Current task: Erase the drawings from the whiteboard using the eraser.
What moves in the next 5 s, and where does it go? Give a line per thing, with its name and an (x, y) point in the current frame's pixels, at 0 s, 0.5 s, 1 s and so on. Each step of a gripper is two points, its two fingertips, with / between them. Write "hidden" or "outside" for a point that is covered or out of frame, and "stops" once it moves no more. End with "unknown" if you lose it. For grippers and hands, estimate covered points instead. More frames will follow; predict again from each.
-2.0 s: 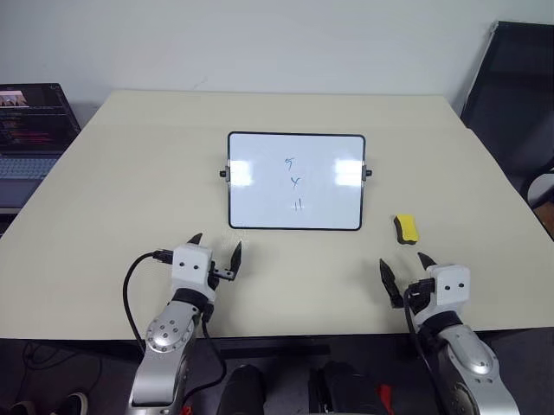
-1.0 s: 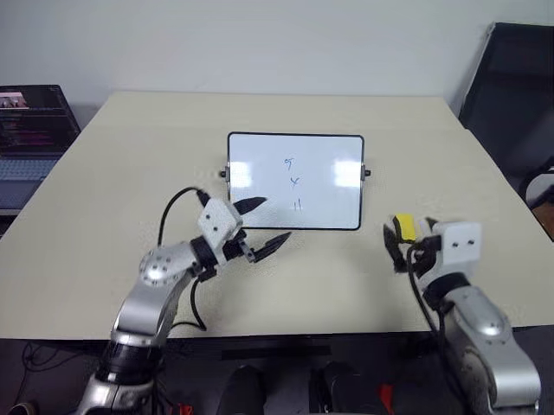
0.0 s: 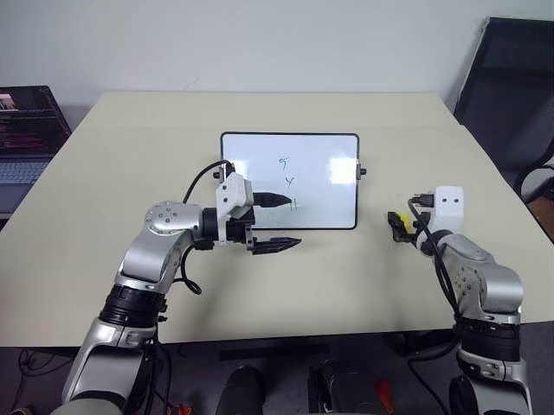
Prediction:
yellow and black eraser: (405, 229) (403, 228) (401, 226) (388, 216) (343, 167) (295, 159) (285, 167) (285, 163) (293, 168) (290, 169) (290, 161)
left gripper: (293, 201)/(302, 240) (293, 205)/(302, 244) (294, 207)/(303, 246) (276, 204)/(293, 237) (250, 193)/(274, 219) (233, 191)/(261, 214) (237, 187)/(265, 211) (240, 186)/(268, 211) (241, 188)/(268, 214) stops
right gripper: (388, 212)/(421, 210) (388, 215)/(415, 212) (389, 217)/(409, 214) (373, 210)/(394, 206) (324, 163)/(346, 156) (283, 160)/(301, 150) (276, 170)/(293, 159) (276, 166)/(293, 155) (285, 172)/(300, 160) (281, 173)/(298, 162) (279, 163)/(296, 153)

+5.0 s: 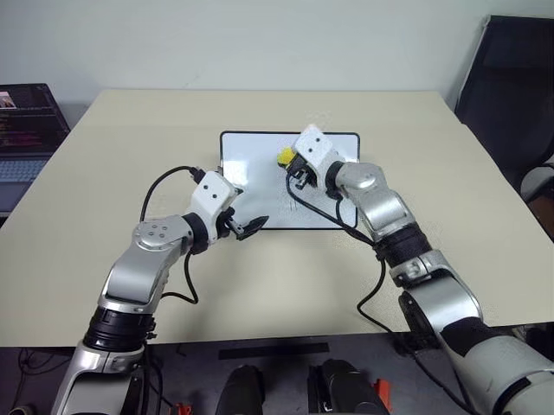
yellow and black eraser: (290, 161) (319, 190) (327, 209) (295, 178) (295, 179) (299, 174) (300, 175) (304, 177) (327, 219) (321, 218) (299, 195)
left gripper: (243, 191)/(269, 216) (224, 191)/(251, 214) (218, 188)/(246, 212) (223, 195)/(250, 219) (230, 197)/(256, 222) (236, 198)/(261, 223) (238, 199)/(262, 224) (237, 200)/(260, 226) (231, 208)/(255, 233) (229, 214)/(252, 240) (235, 217)/(255, 245)
right gripper: (279, 163)/(296, 153) (299, 188)/(321, 178) (308, 205)/(330, 197) (283, 181)/(301, 170) (285, 183)/(302, 171) (291, 179)/(307, 167) (291, 179)/(308, 167) (292, 180)/(309, 169) (306, 219)/(327, 207) (305, 218)/(325, 207) (289, 199)/(305, 187)

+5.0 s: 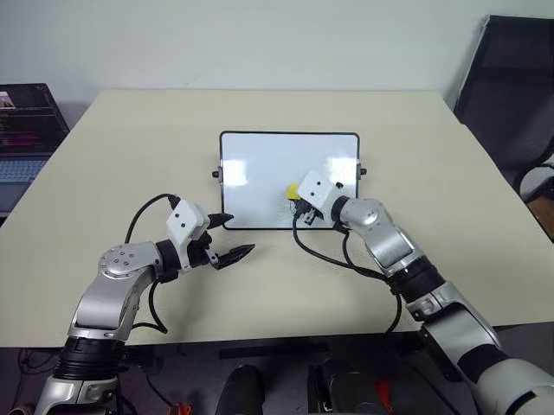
yellow and black eraser: (299, 195) (305, 187) (305, 193) (307, 201) (306, 193) (383, 204) (390, 224) stops
left gripper: (235, 217)/(255, 245) (239, 217)/(260, 246) (240, 216)/(261, 245) (241, 215)/(262, 244) (244, 212)/(266, 240) (274, 205)/(290, 239) (317, 210)/(323, 250) (308, 202)/(319, 239) (299, 194)/(316, 228) (235, 205)/(267, 224) (174, 221)/(217, 227)
right gripper: (289, 199)/(305, 187) (296, 191)/(312, 179) (297, 198)/(311, 185) (299, 207)/(313, 193) (298, 198)/(313, 185) (368, 197)/(390, 195) (376, 215)/(397, 213) (373, 207)/(402, 203) (371, 199)/(407, 194) (382, 223)/(422, 220) (392, 241)/(434, 239)

